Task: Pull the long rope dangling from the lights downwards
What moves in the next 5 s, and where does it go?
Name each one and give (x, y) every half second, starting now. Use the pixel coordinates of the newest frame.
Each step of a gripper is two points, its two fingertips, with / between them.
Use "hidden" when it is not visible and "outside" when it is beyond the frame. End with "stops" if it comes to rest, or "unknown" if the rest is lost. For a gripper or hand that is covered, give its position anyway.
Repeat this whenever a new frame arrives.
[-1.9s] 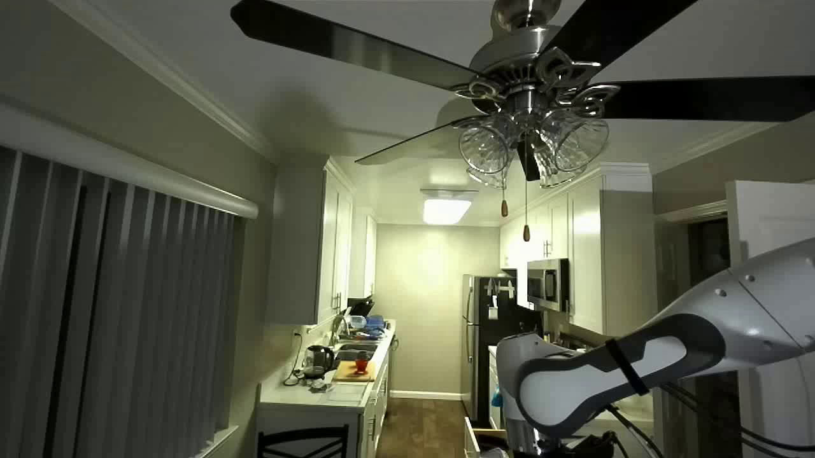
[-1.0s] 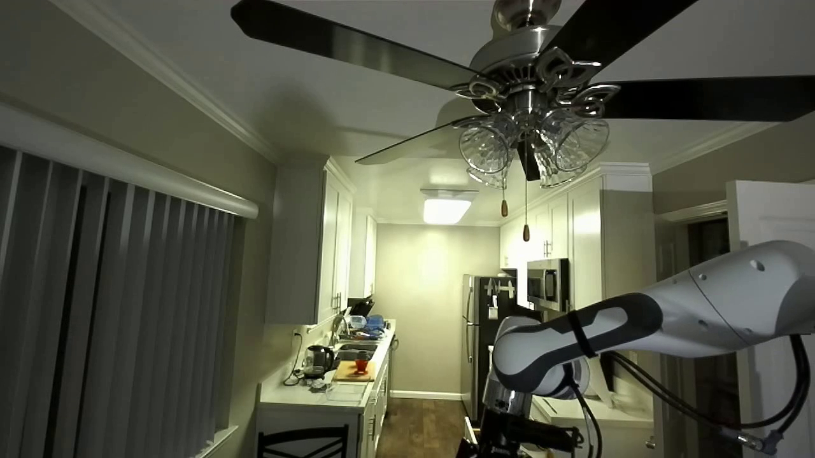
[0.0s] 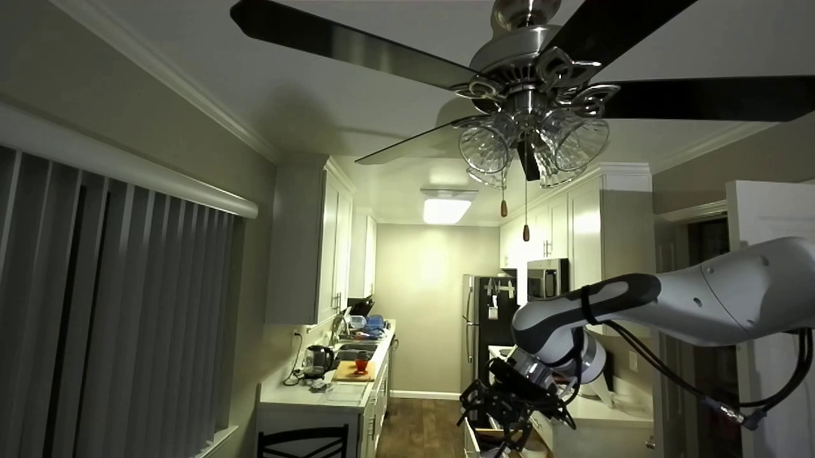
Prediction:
gripper: outside/(460, 428) (483, 429)/(461, 393) (493, 407)/(480, 370) (512, 410)/(507, 374) (538, 353)/(541, 323) (530, 359)/(533, 329) (523, 367)/(527, 337) (510, 384)/(513, 353) (519, 403)/(527, 373) (541, 447)/(557, 421) (554, 456)/(578, 436)

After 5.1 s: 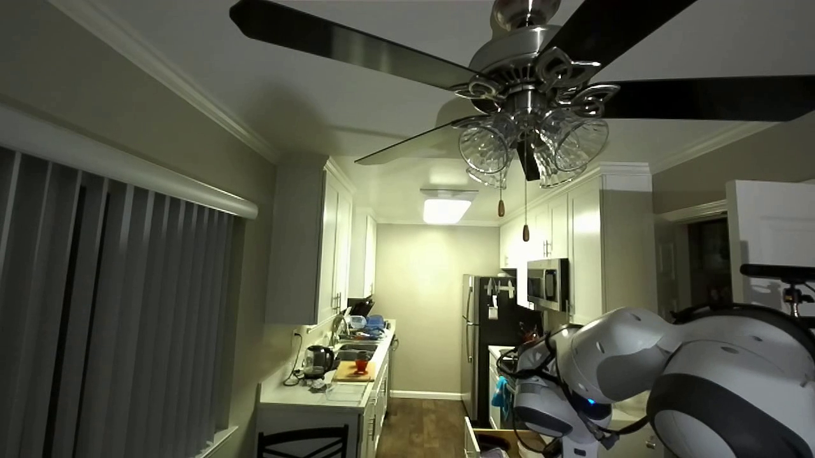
gripper: (553, 454)/(577, 434) (534, 416)/(561, 403) (511, 369)/(541, 364) (515, 344)/(546, 344) (509, 327)/(538, 330) (509, 310)/(536, 312) (514, 296)/(542, 298) (513, 294)/(539, 295) (516, 275)/(543, 279) (512, 257)/(540, 262) (513, 238)/(543, 245)

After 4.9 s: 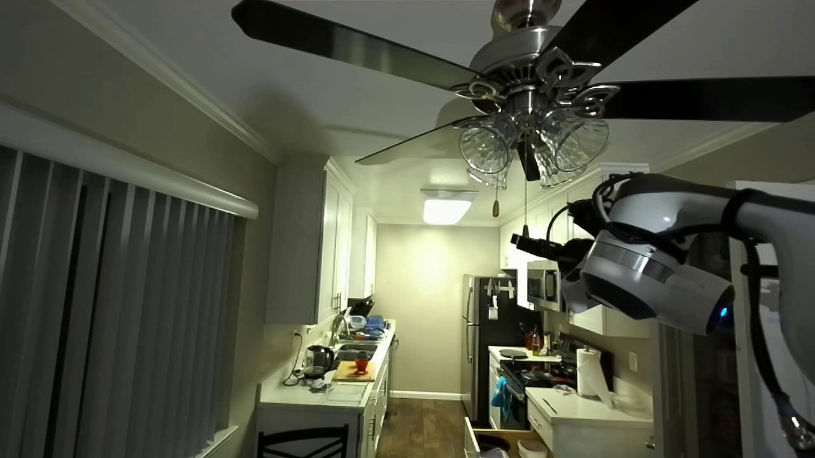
gripper: (514, 238)/(543, 245) (507, 253)/(540, 256) (512, 262)/(547, 264) (511, 263)/(546, 264) (511, 262)/(546, 263) (505, 221)/(540, 218) (504, 234)/(536, 227) (518, 243)/(550, 239) (509, 237)/(539, 235) (510, 229)/(537, 227) (520, 232)/(532, 230)

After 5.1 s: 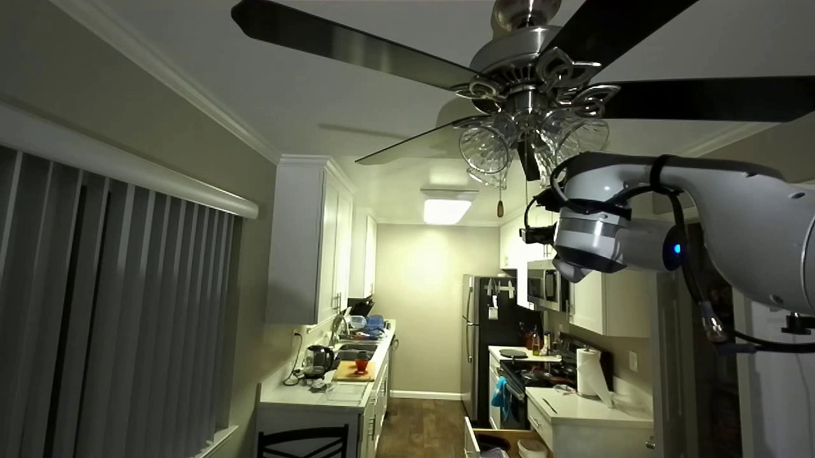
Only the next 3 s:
long pull chain with wooden knob: (526, 201) (527, 202) (527, 204) (529, 202) (531, 196) (516, 193) (492, 193)
gripper: (521, 232)/(532, 231) (525, 233)/(531, 232) (523, 238)/(528, 237) (525, 238)/(531, 237) (523, 246)/(536, 244) (522, 259)/(549, 254) (520, 297)/(546, 285)

